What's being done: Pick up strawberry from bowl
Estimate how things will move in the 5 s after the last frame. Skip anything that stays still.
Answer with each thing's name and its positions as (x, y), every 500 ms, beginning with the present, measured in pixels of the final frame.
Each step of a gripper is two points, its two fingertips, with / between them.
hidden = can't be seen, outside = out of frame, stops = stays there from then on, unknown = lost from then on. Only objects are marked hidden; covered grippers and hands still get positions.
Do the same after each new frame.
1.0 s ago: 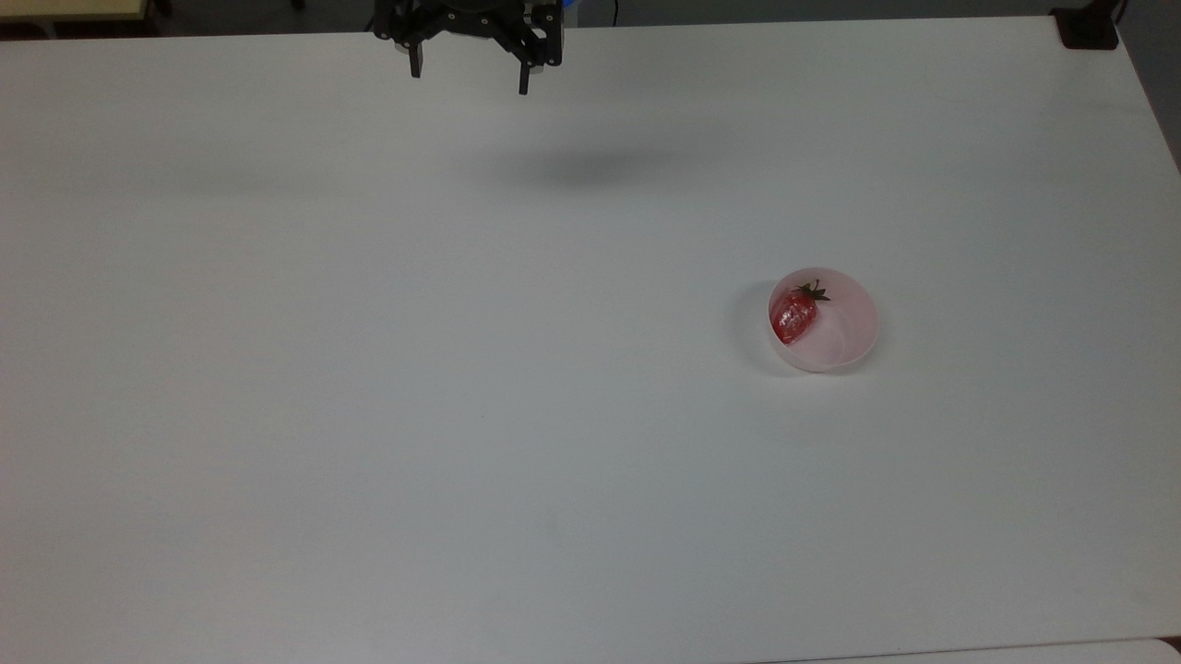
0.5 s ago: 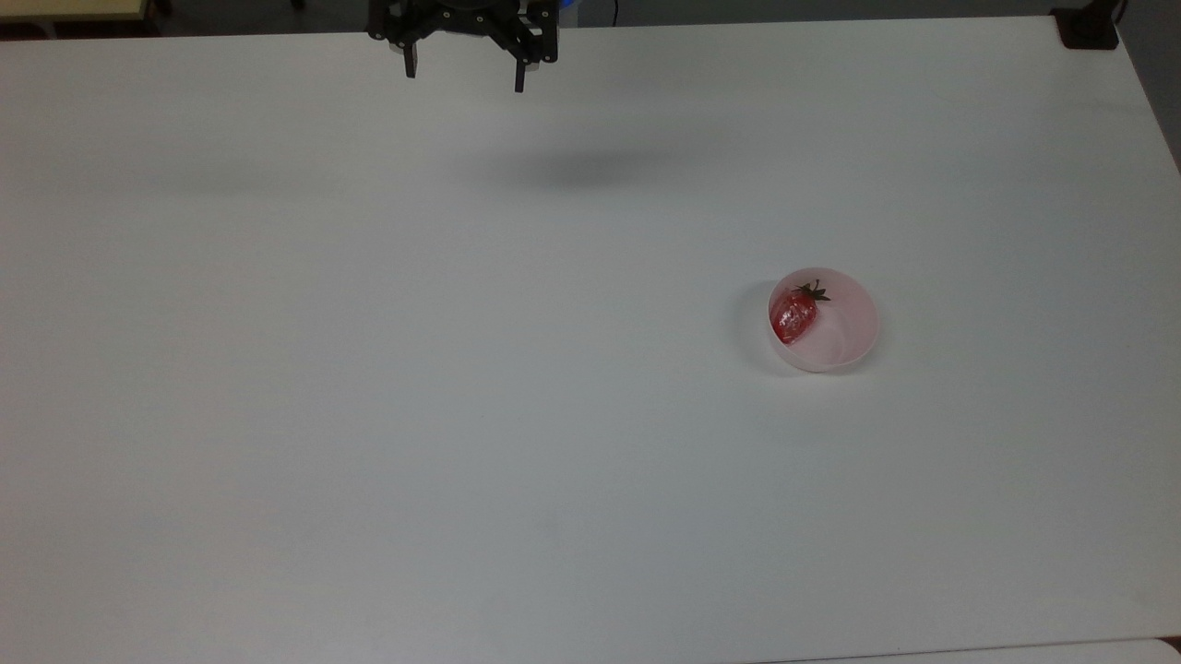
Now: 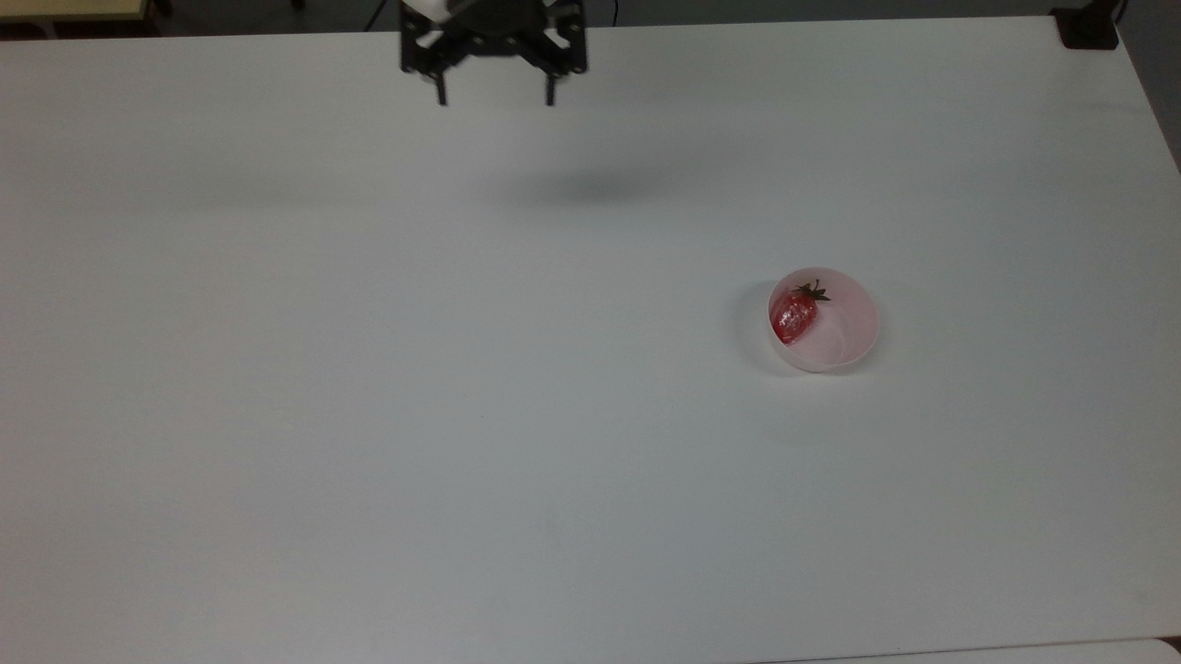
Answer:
red strawberry: (795, 312) (795, 312) (795, 312) (795, 312) (801, 311) (816, 310) (819, 309) (816, 301) (813, 289) (701, 253) (579, 263)
pink bowl: (823, 321) (823, 321) (823, 321) (823, 321) (827, 319) (839, 315) (843, 312) stops
gripper: (443, 93)/(539, 97) (675, 216)/(759, 199) (750, 298)/(821, 284) (776, 314)/(843, 302) (794, 324)/(857, 313) (806, 325)/(851, 313) (810, 325)/(841, 315) (811, 316)/(842, 307) (816, 297)/(846, 289) (693, 251)/(722, 243) (557, 267)/(586, 261)

